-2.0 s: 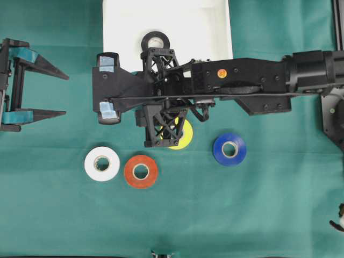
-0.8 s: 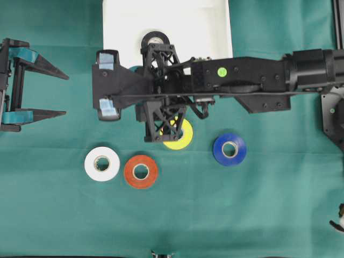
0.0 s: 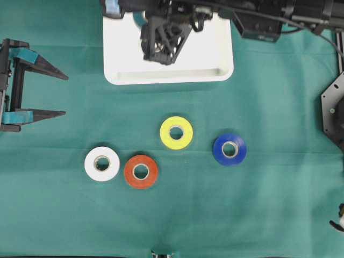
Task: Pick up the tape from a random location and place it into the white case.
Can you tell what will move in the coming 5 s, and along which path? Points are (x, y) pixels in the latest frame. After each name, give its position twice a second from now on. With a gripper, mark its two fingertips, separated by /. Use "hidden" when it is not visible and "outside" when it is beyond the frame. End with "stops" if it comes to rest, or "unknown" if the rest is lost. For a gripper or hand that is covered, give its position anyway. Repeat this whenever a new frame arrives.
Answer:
teal tape roll: (150, 14) (161, 5) (178, 3) (196, 2) (196, 2) (191, 16) (190, 17) (193, 20) stops
robot's right gripper: (145, 34)/(149, 19) (153, 23)/(158, 9) (184, 16)/(190, 3) (187, 15)/(193, 2) (187, 15)/(192, 2) (182, 29)/(187, 18) (180, 35)/(185, 25) (181, 36)/(186, 26) (178, 42)/(193, 14) (184, 20)/outside (192, 7)/outside

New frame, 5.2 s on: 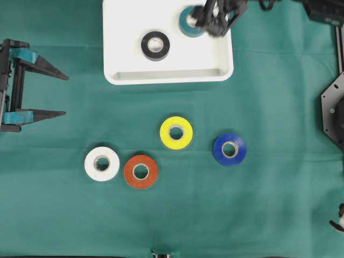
robot's left gripper: (69, 76)/(64, 117) (69, 76)/(64, 117) (69, 76)/(64, 117) (69, 75)/(64, 117) (68, 75)/(64, 117) (68, 75)/(64, 117) (68, 76)/(64, 118) (66, 113)/(51, 153) (66, 115)/(52, 155) (83, 120)/(70, 160) (131, 135)/(118, 175)
robot's right gripper: (186, 18)/outside (170, 93)/(179, 53) (179, 91)/(185, 50) (230, 85)/(236, 41) (259, 97)/(261, 55) (263, 106)/(264, 68) stops

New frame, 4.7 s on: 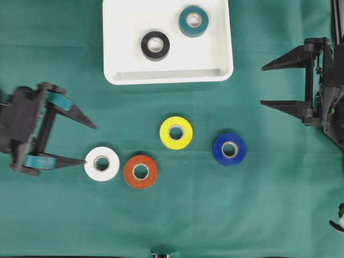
robot's left gripper: (98, 125)/(84, 165) (149, 140)/(136, 181) (156, 142)/(144, 183) (145, 141)/(134, 182) (138, 136)/(127, 177) (138, 135)/(128, 177) (140, 136)/(129, 177) (146, 138)/(136, 178) (149, 142)/(140, 179) (148, 145)/(140, 179) (150, 145)/(142, 178)

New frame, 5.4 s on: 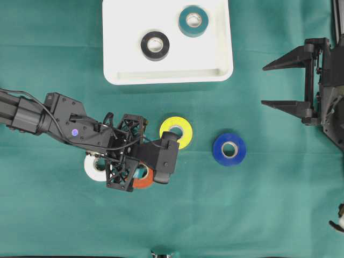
red tape roll: (141, 171) (140, 170) (138, 169) (132, 167) (126, 165) (124, 163) (124, 163) (124, 163) (125, 157) (132, 110) (133, 51)
robot's left gripper: (148, 154)/(145, 168) (147, 157)/(145, 165) (145, 157)/(143, 164) (143, 152)/(141, 161) (133, 146)/(131, 156) (129, 142)/(126, 152) (129, 142)/(126, 152) (129, 142)/(126, 152) (129, 142)/(126, 152) (138, 94)/(138, 104) (136, 20)/(138, 29)

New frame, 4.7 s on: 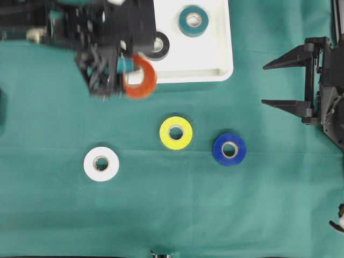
red tape roll: (135, 77) (132, 30) (137, 14) (144, 15) (140, 23) (137, 30) (135, 32) (133, 34) stops
robot's left gripper: (138, 57)/(139, 66) (132, 3)/(134, 12) outside/(136, 4) outside/(144, 4) (139, 0)/(142, 9) (137, 13)/(139, 21) (136, 16)/(138, 23) (131, 4)/(141, 36) outside/(138, 29) outside/(132, 10) outside/(132, 30)

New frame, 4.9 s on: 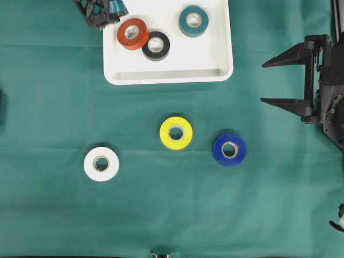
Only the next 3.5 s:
robot's left gripper: outside/(130, 17) (142, 36)/(144, 78) (154, 63)/(152, 106) (154, 62)/(151, 105) (140, 55)/(138, 100) (110, 43)/(109, 91) (92, 45)/(91, 93) (94, 61)/(91, 107)
robot's right gripper: (263, 102)/(265, 63) (263, 102)/(265, 63) (263, 102)/(266, 63) (263, 102)/(266, 63) (263, 100)/(266, 61) (263, 100)/(266, 61) (262, 100)/(264, 59) (257, 102)/(257, 60)

